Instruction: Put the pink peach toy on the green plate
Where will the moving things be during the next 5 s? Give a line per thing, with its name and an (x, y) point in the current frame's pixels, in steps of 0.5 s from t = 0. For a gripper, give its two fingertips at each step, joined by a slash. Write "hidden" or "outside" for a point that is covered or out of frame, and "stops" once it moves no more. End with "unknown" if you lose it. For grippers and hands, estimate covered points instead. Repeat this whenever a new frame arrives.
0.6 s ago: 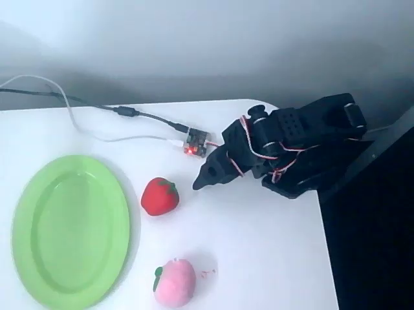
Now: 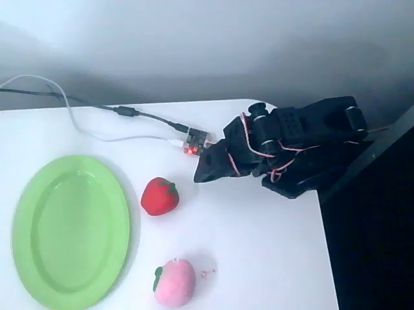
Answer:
pink peach toy: (175, 283) (175, 283) (175, 283) (172, 278) (165, 265) (136, 252) (107, 240) (81, 233) (90, 232) stops
black gripper: (195, 181)/(198, 181) (184, 231)/(193, 222) (173, 280)/(187, 262) (165, 300)/(182, 282) (159, 278)/(175, 269) (116, 261)/(146, 252) (73, 245)/(116, 235) (23, 217)/(71, 212) (107, 151)/(116, 154) (183, 164)/(186, 164) (187, 170)/(191, 170)

